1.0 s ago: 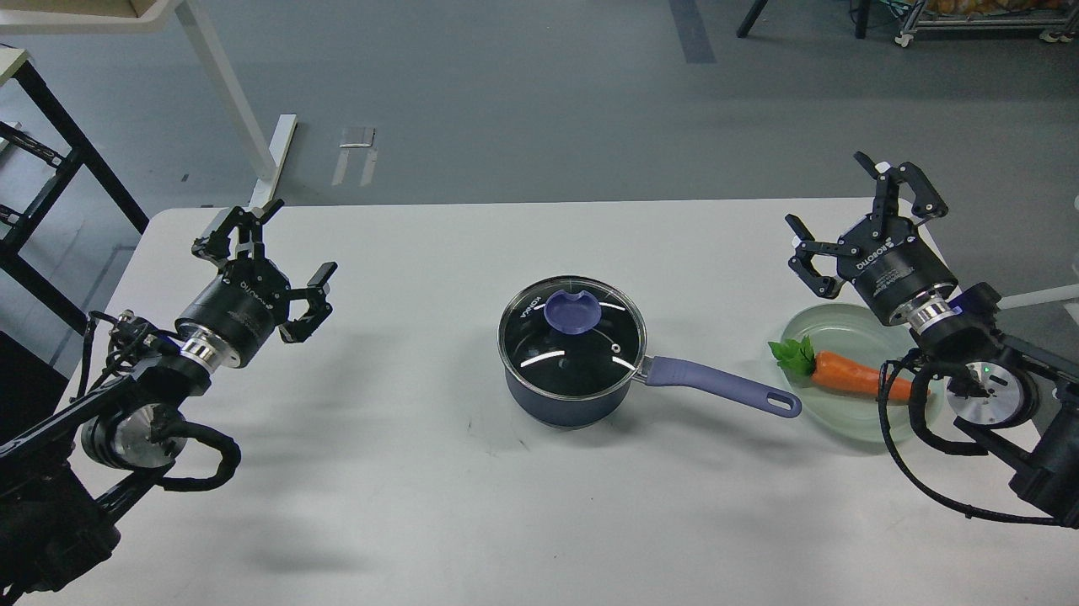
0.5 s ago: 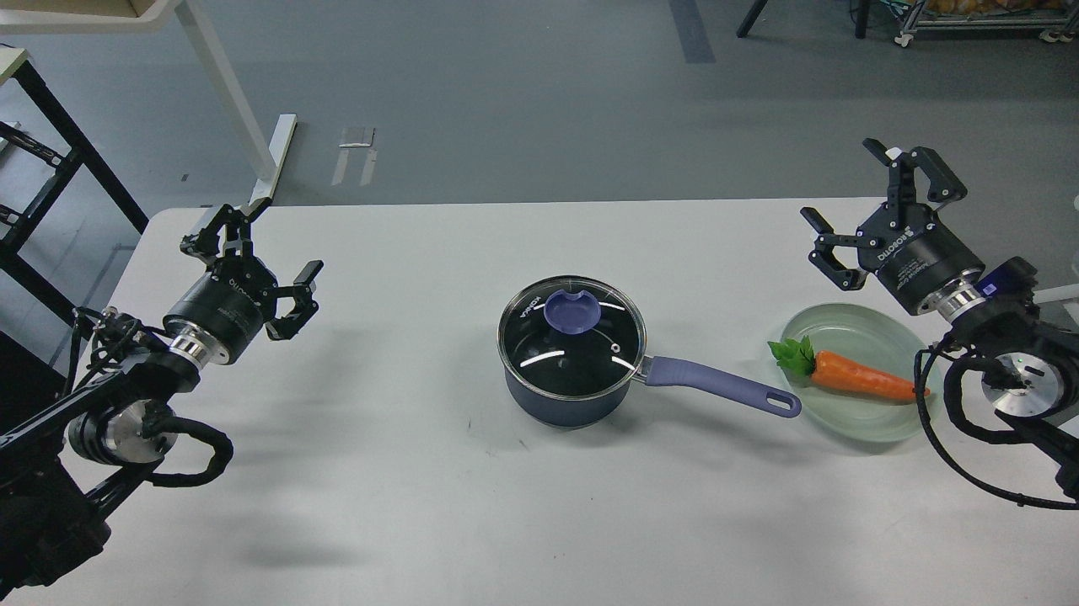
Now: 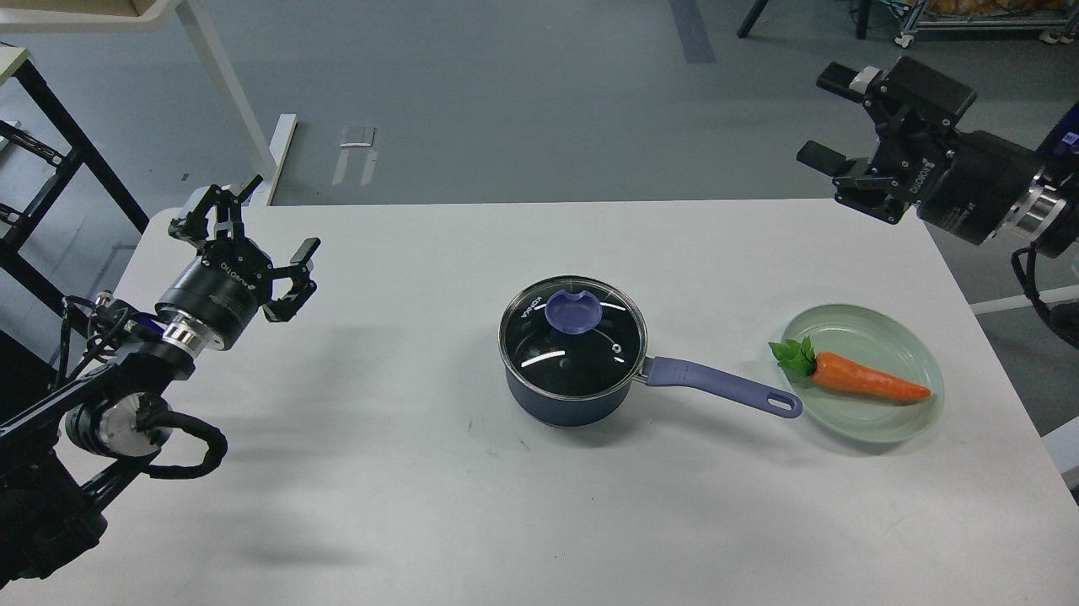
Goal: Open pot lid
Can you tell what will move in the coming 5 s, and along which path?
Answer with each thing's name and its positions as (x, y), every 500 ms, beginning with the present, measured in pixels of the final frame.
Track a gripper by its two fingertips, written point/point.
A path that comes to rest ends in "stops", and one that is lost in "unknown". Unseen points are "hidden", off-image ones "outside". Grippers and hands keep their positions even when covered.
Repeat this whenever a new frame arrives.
robot's left gripper: (252, 180)/(307, 237) (249, 161)/(306, 219) (255, 156)/(313, 215) (260, 152)/(318, 212) (280, 153)/(332, 214) (342, 124)/(372, 187) (557, 238)/(518, 217) (596, 317)/(565, 255) (598, 331)/(568, 270) (599, 349)/(573, 292) (599, 336)/(585, 306)
robot's right gripper: (823, 76)/(801, 147) (706, 313)/(743, 284) (702, 408)/(726, 349) (721, 432)/(738, 377) (723, 412)/(731, 382) (723, 408)/(729, 386) stops

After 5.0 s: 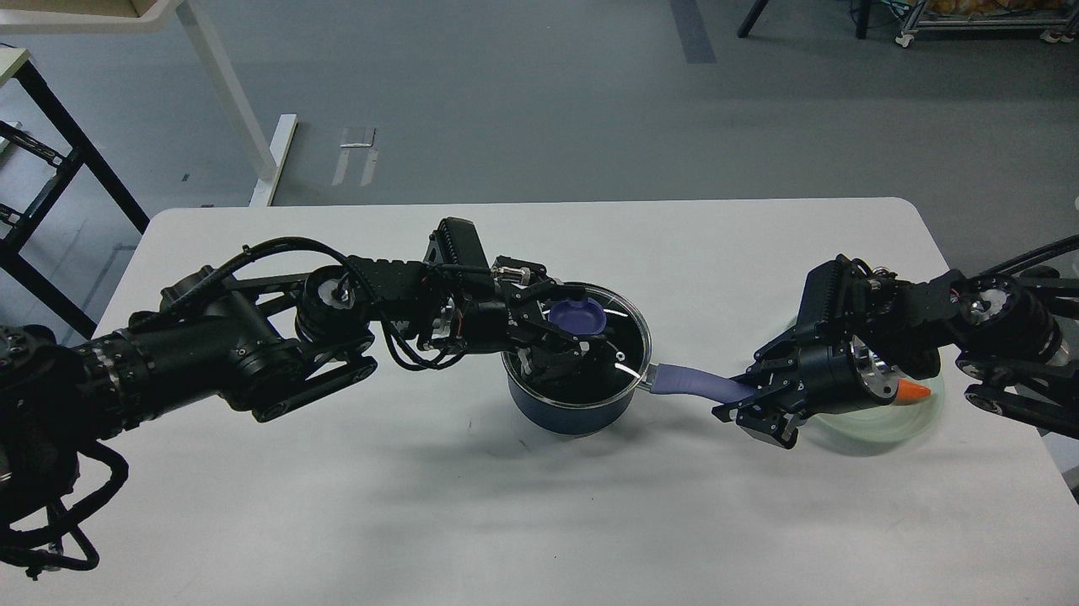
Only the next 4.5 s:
glass lid with purple knob: (577, 343) (564, 298) (414, 268) (292, 363) (273, 395) (275, 404) stops
robot's left gripper: (600, 337)/(586, 306) (597, 289)/(583, 254) (409, 255)/(390, 223) (298, 351)/(275, 324) (284, 385)/(257, 356) (290, 398)/(247, 354) (293, 318)/(243, 296) (229, 177)/(225, 232) (186, 136)/(217, 205) (189, 134)/(237, 202)
robot's right gripper: (719, 415)/(726, 392) (722, 414)/(729, 390) (721, 413)/(728, 390) (720, 414)/(727, 390) (721, 414)/(728, 390) (721, 416)/(729, 392) (721, 420)/(731, 388) (729, 414)/(751, 355) (698, 214)/(735, 202) (768, 62)/(748, 135)

